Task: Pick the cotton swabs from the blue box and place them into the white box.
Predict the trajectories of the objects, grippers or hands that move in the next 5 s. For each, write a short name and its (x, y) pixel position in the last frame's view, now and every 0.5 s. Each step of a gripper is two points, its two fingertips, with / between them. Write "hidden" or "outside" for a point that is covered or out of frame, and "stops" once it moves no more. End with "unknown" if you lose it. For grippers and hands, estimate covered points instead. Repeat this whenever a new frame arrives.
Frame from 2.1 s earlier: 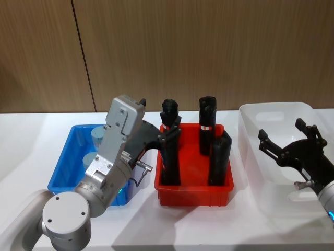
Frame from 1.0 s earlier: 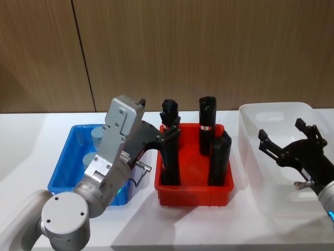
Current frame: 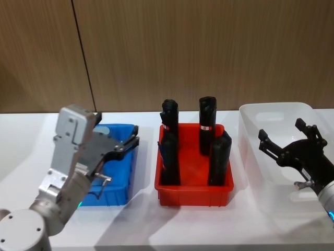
cotton swab jar with blue lid: (94, 169) (94, 169) (94, 169) (94, 169) (94, 169) (94, 169) (94, 169) (95, 168) (98, 163) (100, 152) (110, 138)
robot's left gripper: (100, 116)/(134, 129) (76, 131)/(111, 141) (64, 143)/(98, 150) (67, 148)/(99, 153) (75, 154)/(105, 157) (79, 160)/(108, 161) (79, 161)/(108, 162) (84, 162)/(107, 163) (89, 159)/(108, 160) (92, 143)/(111, 145) (100, 126)/(121, 131)

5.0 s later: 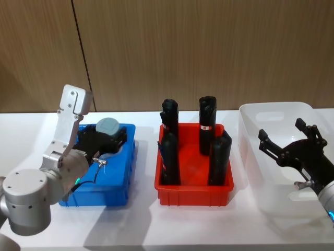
cotton swab jar with blue lid: (110, 138) (126, 141) (144, 145) (154, 144) (156, 142) (146, 145) (147, 147) (162, 147) (172, 146) (177, 145) (178, 145)
robot's left gripper: (100, 126)/(121, 131) (118, 128)/(138, 135) (140, 133)/(157, 143) (156, 128)/(170, 141) (157, 125)/(168, 139) (147, 128)/(154, 144) (147, 131)/(152, 146) (164, 130)/(169, 145) (176, 129)/(182, 144) (180, 129)/(185, 144) (181, 129)/(187, 144)
robot's right gripper: (262, 133)/(297, 123) (262, 133)/(297, 123) (262, 133)/(297, 123) (262, 133)/(297, 123) (262, 133)/(297, 123) (262, 133)/(297, 123) (262, 133)/(297, 123) (262, 133)/(297, 123) (262, 133)/(297, 123) (261, 134)/(296, 123) (249, 141)/(281, 127)

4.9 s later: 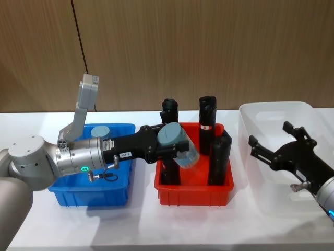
cotton swab jar with blue lid: (178, 145) (178, 145) (178, 145) (178, 145) (178, 145) (178, 145) (178, 145) (176, 144) (178, 143) (189, 137) (215, 124)
robot's right gripper: (252, 139)/(285, 126) (232, 150)/(260, 133) (210, 156)/(233, 134) (195, 160)/(216, 137) (184, 167)/(203, 142) (174, 163)/(193, 139) (169, 161)/(186, 139) (170, 160)/(182, 143) (170, 160)/(182, 143) (180, 153)/(193, 138) (202, 140)/(216, 126)

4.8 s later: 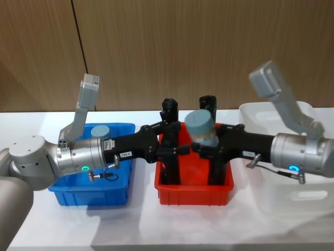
cotton swab jar with blue lid: (202, 131) (234, 113) (267, 104) (288, 112) (294, 158) (295, 185) stops
robot's left gripper: (179, 126)/(188, 148) (179, 126)/(188, 148) (179, 126)/(188, 148) (179, 126)/(188, 148) (179, 126)/(188, 148) (179, 126)/(188, 148) (180, 126)/(190, 148) (180, 127)/(195, 148) (177, 125)/(196, 146) (172, 122)/(195, 143) (165, 117)/(191, 137)
robot's right gripper: (192, 147)/(205, 132) (221, 128)/(235, 115) (254, 113)/(271, 103) (278, 122)/(296, 114) (282, 136)/(303, 128) (278, 143)/(305, 132) (274, 143)/(302, 132) (264, 140)/(295, 128) (262, 134)/(296, 123) stops

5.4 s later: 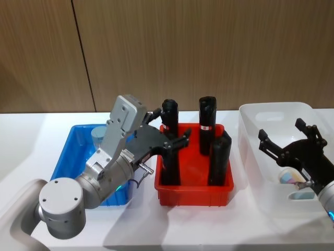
robot's left gripper: (158, 112)/(187, 131) (147, 105)/(179, 123) (143, 103)/(176, 120) stops
robot's right gripper: (262, 133)/(297, 123) (262, 133)/(297, 123) (262, 133)/(297, 123) (261, 135)/(296, 124) (250, 144)/(282, 131) (234, 150)/(263, 137) (221, 154)/(249, 141) (212, 159)/(238, 145) (205, 158)/(231, 145) (205, 152)/(224, 143) (207, 146)/(221, 139)

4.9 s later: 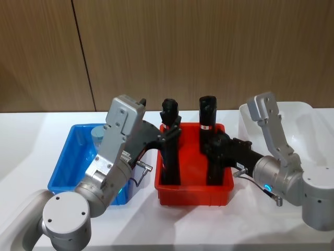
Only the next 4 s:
cotton swab jar with blue lid: hidden (295, 185) (295, 185) (295, 185) (295, 185) (295, 185) (297, 185) (300, 186) (302, 186)
black folded umbrella: (218, 158) (220, 147) (243, 123) (266, 98) (285, 99) (287, 121) (283, 135) (277, 148) (274, 156)
robot's right gripper: (207, 147)/(221, 141) (211, 132)/(225, 126) (231, 103)/(247, 98) (259, 77)/(276, 72) (280, 82)/(298, 76) (280, 106)/(297, 101) (273, 118)/(299, 110) (271, 121)/(302, 111) (267, 125)/(300, 115)

